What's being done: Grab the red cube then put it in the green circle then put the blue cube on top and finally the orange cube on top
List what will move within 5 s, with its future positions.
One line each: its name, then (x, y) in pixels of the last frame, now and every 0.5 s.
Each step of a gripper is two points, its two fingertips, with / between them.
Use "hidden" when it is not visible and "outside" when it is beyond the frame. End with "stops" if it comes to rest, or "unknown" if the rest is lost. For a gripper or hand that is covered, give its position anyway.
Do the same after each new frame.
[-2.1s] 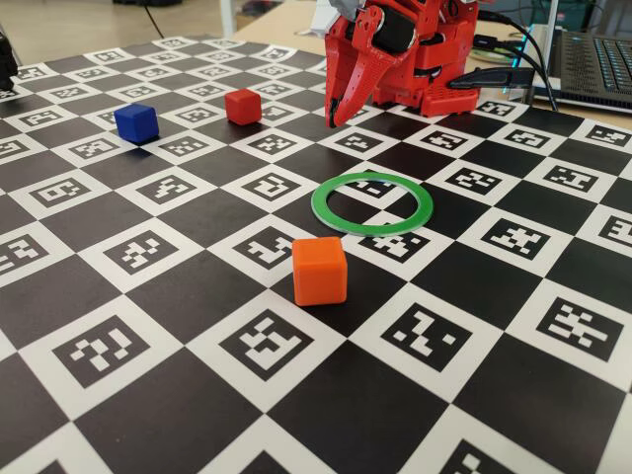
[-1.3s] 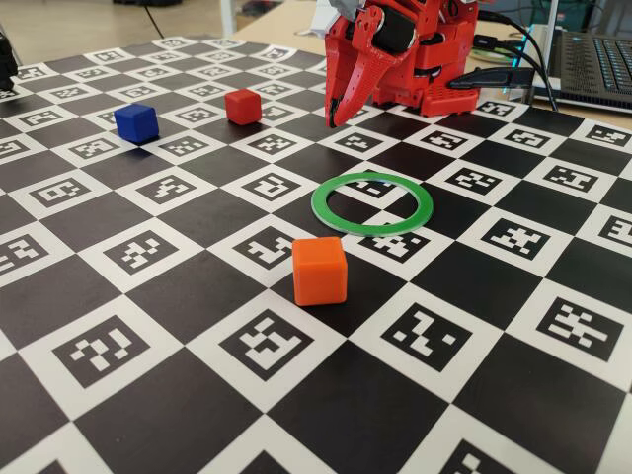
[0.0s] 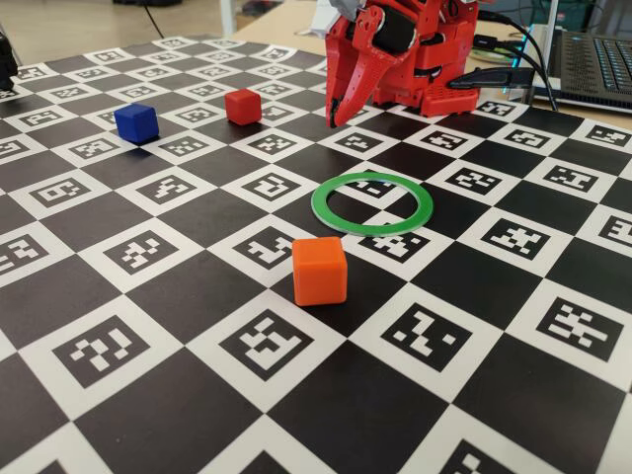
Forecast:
red cube: (243, 107) (243, 107) (243, 107) (243, 107) (243, 107) (243, 107) (243, 107) (243, 107) (244, 106) (248, 106) (239, 58)
red robot gripper: (337, 125)/(330, 125) (347, 113)/(340, 114) outside outside outside (215, 72)/(274, 61) (211, 89)/(270, 78) (206, 106)/(267, 95) (211, 116)/(265, 106) (228, 116)/(266, 106) (219, 69)/(256, 59)

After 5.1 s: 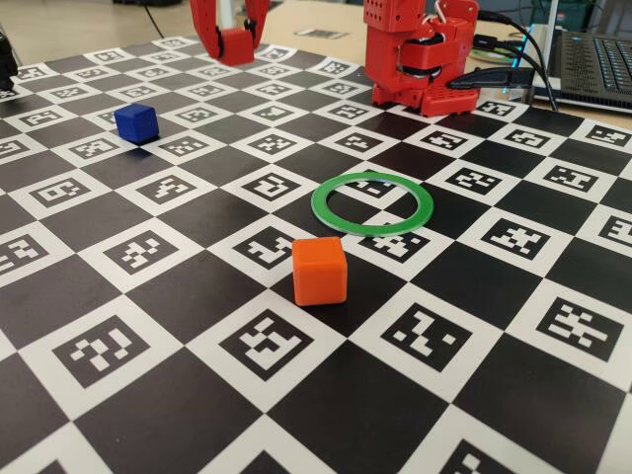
red cube: (236, 46) (309, 47) (366, 66) (377, 116) (375, 148) (374, 167) (373, 187) stops
red robot gripper: (216, 57)/(254, 47) (287, 62)/(328, 44) (343, 84)/(386, 59) (355, 135)/(393, 108) (354, 167)/(388, 141) (354, 187)/(387, 159) (354, 206)/(386, 178) (354, 209)/(389, 177) (346, 199)/(390, 160) (285, 131)/(348, 99) (150, 30)/(232, 24)

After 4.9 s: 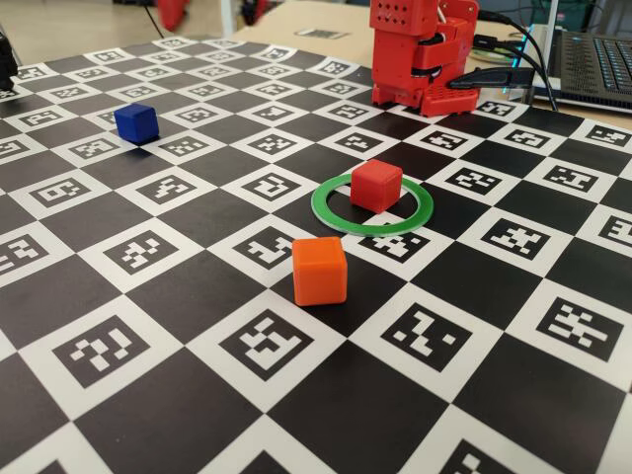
blue cube: (136, 123) (136, 123) (136, 123) (136, 123) (136, 123) (136, 123) (139, 123) (150, 94) (203, 31) (307, 23) (388, 78)
red robot gripper: (170, 30)/(249, 23) (70, 33)/(165, 32) (72, 101)/(159, 86) (84, 138)/(164, 119) (82, 142)/(161, 124) (88, 147)/(162, 127) (105, 146)/(162, 127) (134, 114)/(169, 99) (182, 47)/(222, 35) (283, 40)/(324, 22) (367, 108)/(404, 77)

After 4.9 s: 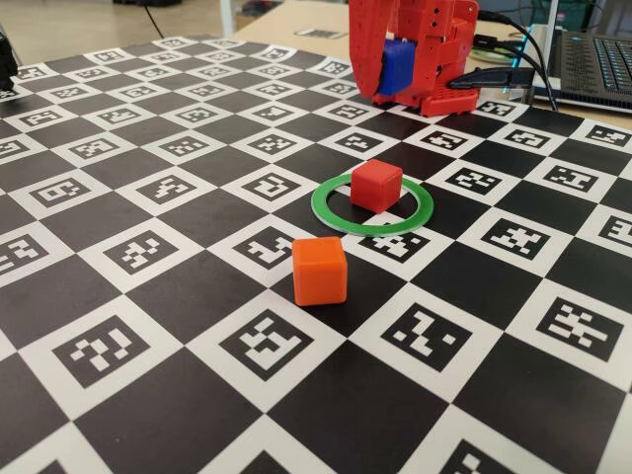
blue cube: (390, 66) (380, 126) (390, 138) (386, 143) (381, 147) (380, 148) (380, 148) (379, 148) (379, 148) (379, 148) hidden
red robot gripper: (368, 96)/(406, 65) (359, 155)/(396, 122) (370, 166)/(404, 135) (367, 170)/(399, 139) (363, 175)/(395, 143) (347, 141)/(389, 117) (328, 99)/(383, 84) (308, 75)/(379, 67) (285, 129)/(384, 118) (269, 267)/(372, 229) (241, 301)/(351, 264)

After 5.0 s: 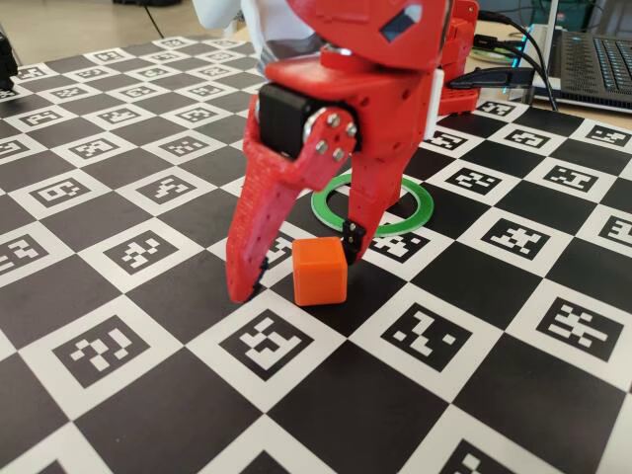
orange cube: (320, 271) (317, 273) (316, 274) (314, 274) (314, 261) (323, 191) (335, 67) (368, 36) (377, 79) (384, 97) (388, 108)
red robot gripper: (241, 301)/(351, 264) (224, 295)/(350, 272) (223, 288)/(354, 276) (245, 291)/(348, 282) (276, 280)/(347, 267) (285, 212)/(355, 194) (303, 87)/(364, 70) (341, 56)/(389, 27) (353, 100)/(393, 70) (361, 119)/(400, 89) (364, 129)/(403, 99)

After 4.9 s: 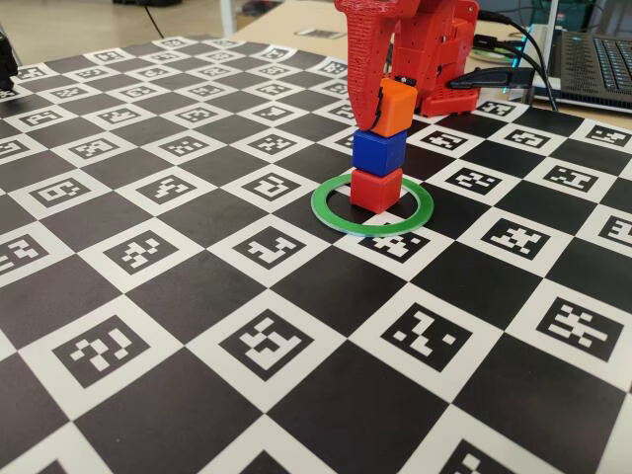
red robot gripper: (365, 129)/(403, 99) (357, 129)/(404, 98) outside (281, 33)/(278, 29) (297, 73)/(292, 72) (320, 118)/(313, 119) (333, 124)/(326, 125) (338, 126)/(330, 126) stops

